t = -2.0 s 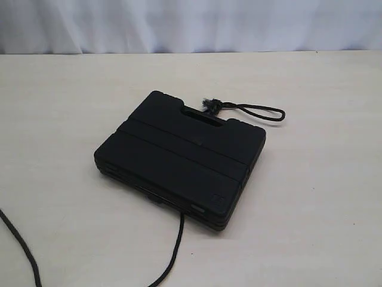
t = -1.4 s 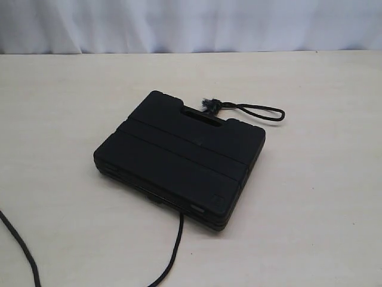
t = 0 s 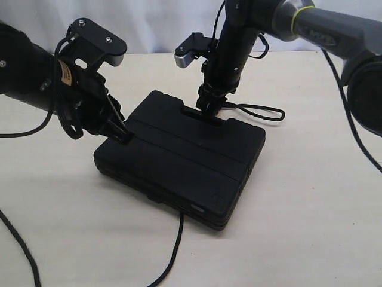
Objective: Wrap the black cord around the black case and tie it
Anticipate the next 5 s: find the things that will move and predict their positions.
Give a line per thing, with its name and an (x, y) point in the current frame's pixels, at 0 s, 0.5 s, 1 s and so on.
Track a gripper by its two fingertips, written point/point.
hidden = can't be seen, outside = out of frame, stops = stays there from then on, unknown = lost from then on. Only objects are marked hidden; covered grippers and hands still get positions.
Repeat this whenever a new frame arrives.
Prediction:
black plastic case: (180, 159) (180, 159) (187, 140) (199, 117) (193, 108) (175, 107) (168, 104) (182, 88) (185, 85) (185, 87) (185, 88)
black cord with looped end: (180, 233) (180, 233) (167, 215) (154, 193) (155, 187) (160, 188) (161, 188) (162, 188) (158, 189) (152, 190) (147, 191)
robot's left gripper: (108, 113)/(122, 124) (107, 112)/(121, 124) (107, 112)/(121, 124) (109, 110)/(123, 121) (117, 103)/(129, 117) (127, 128)/(138, 145) (142, 132)/(162, 176) (140, 109)/(166, 146) (138, 116)/(163, 153) (144, 121)/(168, 158) (155, 115)/(183, 147)
robot's right gripper: (206, 115)/(215, 103) (204, 125)/(212, 113) (210, 122)/(216, 118) (240, 111)/(248, 109) (228, 85)/(238, 85) (202, 75)/(213, 77) (180, 61)/(192, 66) (182, 45)/(194, 50) (189, 30)/(201, 34) (194, 51)/(207, 55) (183, 41)/(195, 48)

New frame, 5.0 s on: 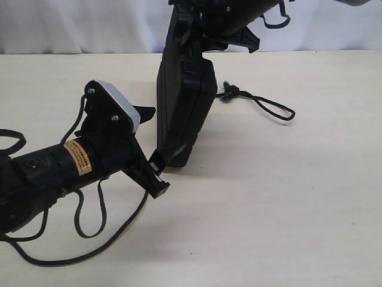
black plastic case: (185, 88) (177, 84) (184, 80) (188, 81) (192, 80) (196, 79) (198, 79) (196, 78) (194, 74) (187, 69) (187, 67)
black cord with looped end: (147, 191) (147, 181) (148, 178) (148, 178) (148, 176) (148, 175) (147, 174) (145, 174) (144, 173) (143, 171) (142, 170)
robot's left gripper: (155, 115)/(183, 147) (160, 98)/(190, 125) (169, 96)/(198, 116) (169, 98)/(198, 118) (168, 100)/(195, 118) (174, 124)/(178, 127) (174, 121)/(174, 121) (176, 104)/(201, 130) (178, 96)/(204, 125) (166, 81)/(195, 103) (167, 84)/(194, 105)
robot's right gripper: (183, 41)/(195, 48) (176, 39)/(187, 47) (179, 36)/(190, 44) (185, 37)/(197, 44) (256, 11)/(287, 15) (274, 74)/(276, 73) (238, 82)/(240, 81) (225, 77)/(227, 77) (218, 74)/(220, 75) (203, 73)/(204, 74) (225, 75)/(226, 76)

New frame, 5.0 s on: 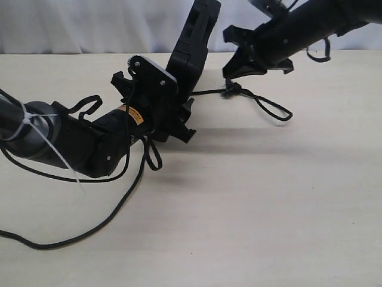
black plastic case: (187, 67) (188, 69) (190, 69) (191, 71) (191, 74) stops
robot's left gripper: (167, 84)/(194, 105) (166, 91)/(193, 111) (166, 93)/(192, 114) (165, 97)/(191, 117) (164, 98)/(191, 118) (159, 96)/(185, 113) stops
robot's right gripper: (225, 75)/(226, 76) (274, 72)/(292, 67) (286, 84)/(302, 73) (256, 89)/(269, 80) (254, 100)/(257, 99) (258, 122)/(260, 122) (232, 147)/(248, 151) (267, 126)/(260, 109) (252, 147)/(237, 136) (235, 147)/(219, 138) (220, 162)/(212, 159)

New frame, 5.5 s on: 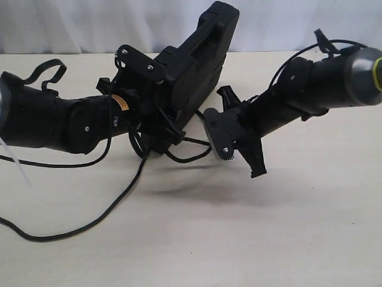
black plastic case: (191, 77) (177, 92) (161, 109) (163, 110) (173, 108) (181, 107) (184, 107) (188, 107) (191, 107) (197, 108) (202, 109)
black cord with looped end: (142, 167) (132, 174) (129, 182) (132, 179) (136, 173) (137, 170) (138, 170) (138, 170) (138, 170) stops
robot's left gripper: (157, 99)/(182, 116) (135, 115)/(162, 132) (114, 133)/(145, 148) (121, 134)/(152, 152) (128, 132)/(156, 152) (131, 127)/(159, 150) (132, 126)/(159, 150) (136, 125)/(161, 151) (138, 125)/(164, 151) (149, 134)/(170, 164) (153, 140)/(173, 171)
robot's right gripper: (217, 148)/(216, 145) (225, 136)/(225, 133) (213, 130)/(213, 127) (222, 119)/(224, 117) (234, 144)/(236, 142) (245, 150)/(247, 149) (249, 150)/(251, 149) (248, 151)/(250, 150) (239, 142)/(242, 142) (217, 118)/(220, 118) (218, 113)/(221, 113)

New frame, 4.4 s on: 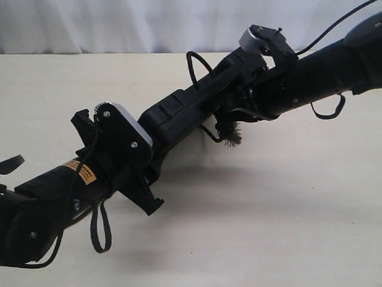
black plastic case: (196, 108) (201, 109) (199, 108) (188, 106) (178, 103) (176, 102) (186, 104) (196, 106) (201, 118) (197, 118) (196, 118)
black cord with looped end: (137, 167) (137, 167) (136, 168) (135, 169) (137, 169) (137, 168) (135, 167) (134, 165) (129, 159) (126, 156) (125, 155)
robot's left gripper: (144, 130)/(167, 158) (152, 140)/(172, 171) (150, 133)/(177, 178) (115, 80)/(161, 118) (129, 96)/(170, 136) (133, 94)/(172, 135) (137, 96)/(175, 139) (172, 121)/(202, 175) (176, 149)/(203, 202) (178, 136)/(207, 191) (119, 74)/(164, 103)
robot's right gripper: (218, 118)/(220, 118) (218, 113)/(221, 113) (219, 112)/(221, 111) (218, 111)/(220, 111) (218, 111)/(220, 111) (216, 108)/(218, 108) (213, 97)/(216, 97) (216, 101)/(218, 101) (225, 127)/(227, 127) stops

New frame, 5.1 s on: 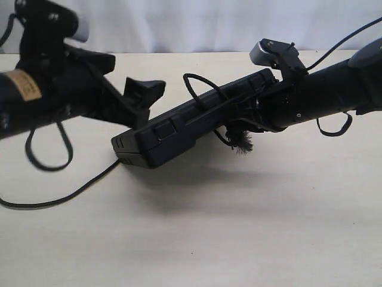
black plastic case: (196, 118) (196, 118) (196, 125) (195, 132) (185, 145) (175, 138) stops
black cord with looped end: (125, 155) (125, 155) (125, 155) (124, 154) (116, 138) (112, 127) stops
robot's left gripper: (119, 67)/(163, 92) (176, 68)/(213, 79) (192, 79)/(212, 83) (203, 76)/(204, 77) (205, 76)/(206, 77) (220, 54)/(221, 54) (219, 56)/(220, 56) (200, 54)/(217, 61) (47, 52)/(74, 56) outside/(15, 135) outside/(1, 140)
robot's right gripper: (227, 125)/(229, 125) (227, 125)/(229, 125) (227, 125)/(229, 125) (216, 130)/(235, 129) (259, 118)/(282, 113) (219, 123)/(239, 112) (204, 124)/(223, 115) (203, 117)/(207, 115) (203, 116)/(208, 114) (202, 117)/(206, 115) (201, 118)/(206, 117)

